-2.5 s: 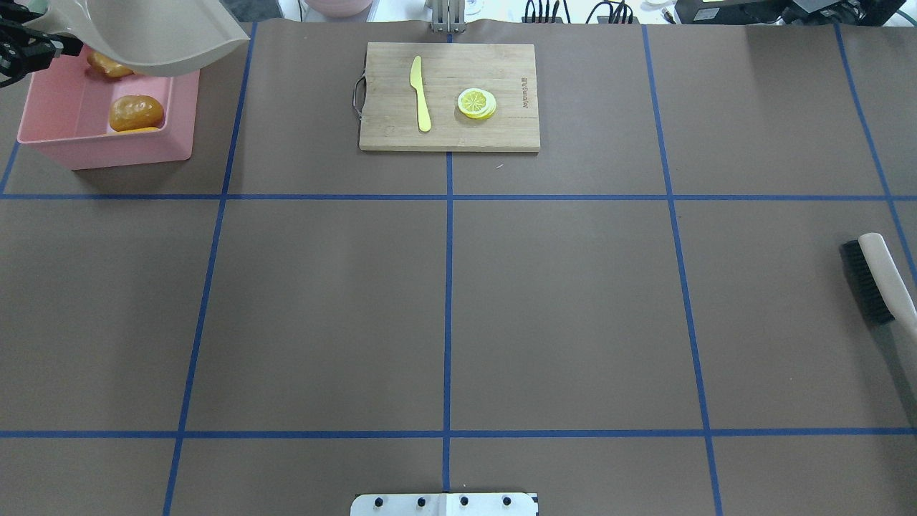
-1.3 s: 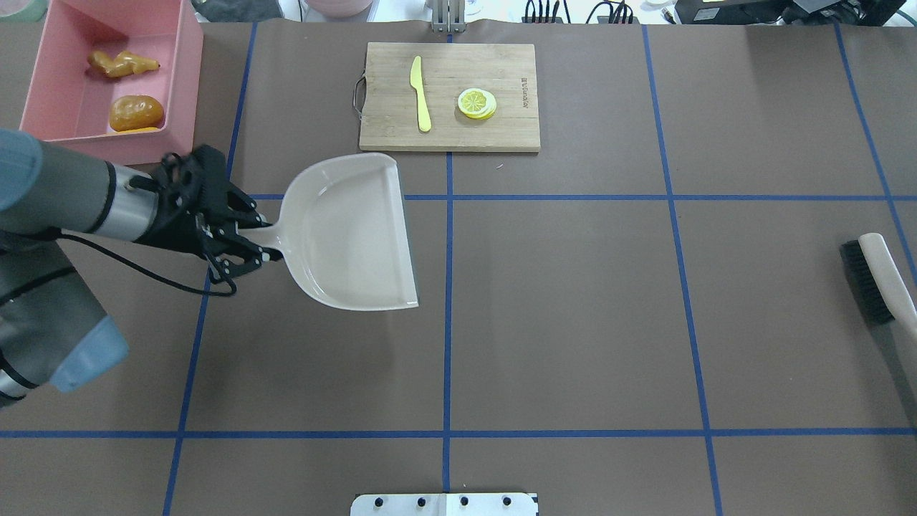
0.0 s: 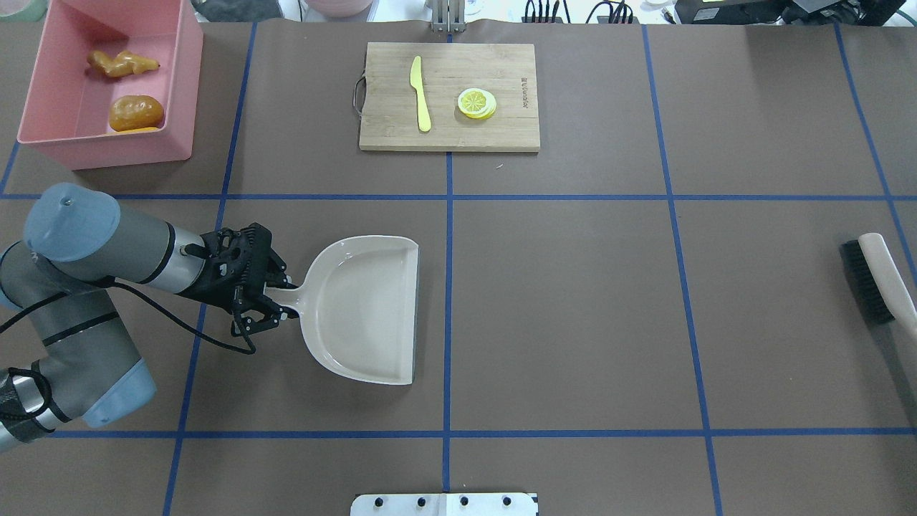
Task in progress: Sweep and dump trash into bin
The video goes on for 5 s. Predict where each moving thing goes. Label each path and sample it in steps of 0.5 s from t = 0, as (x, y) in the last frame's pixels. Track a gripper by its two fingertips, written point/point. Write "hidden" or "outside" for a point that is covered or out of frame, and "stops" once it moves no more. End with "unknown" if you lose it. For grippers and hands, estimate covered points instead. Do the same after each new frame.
white plastic dustpan: (352, 308) (356, 307) (362, 303) (365, 299) (366, 294) stops
robot's left gripper: (301, 295)/(298, 314) (304, 295)/(301, 314) (312, 291)/(309, 310) (316, 289)/(313, 307) (316, 285)/(314, 303) (318, 279)/(316, 300) (311, 255)/(305, 307) (282, 215)/(279, 269) (202, 135)/(214, 189) (115, 81)/(146, 131) (73, 94)/(117, 132)

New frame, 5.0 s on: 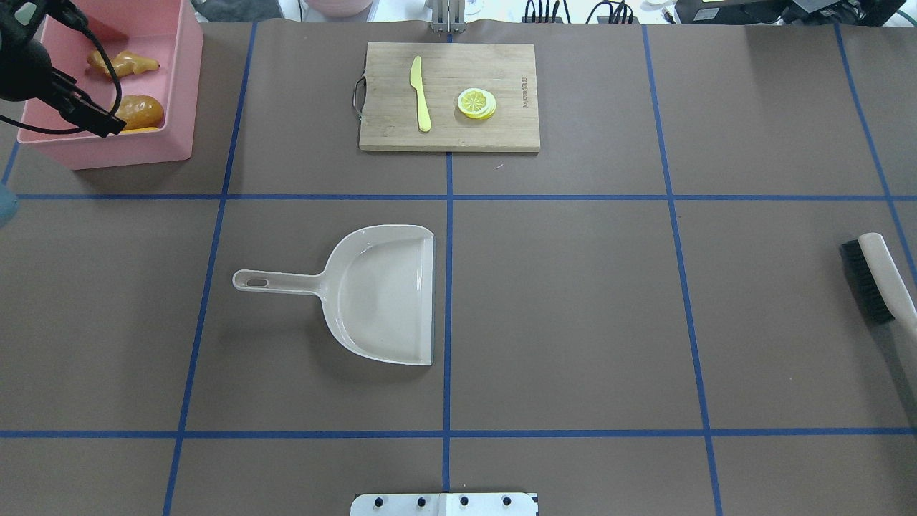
robot's left gripper: (76, 93)/(120, 131) outside/(33, 153) outside outside outside outside stops

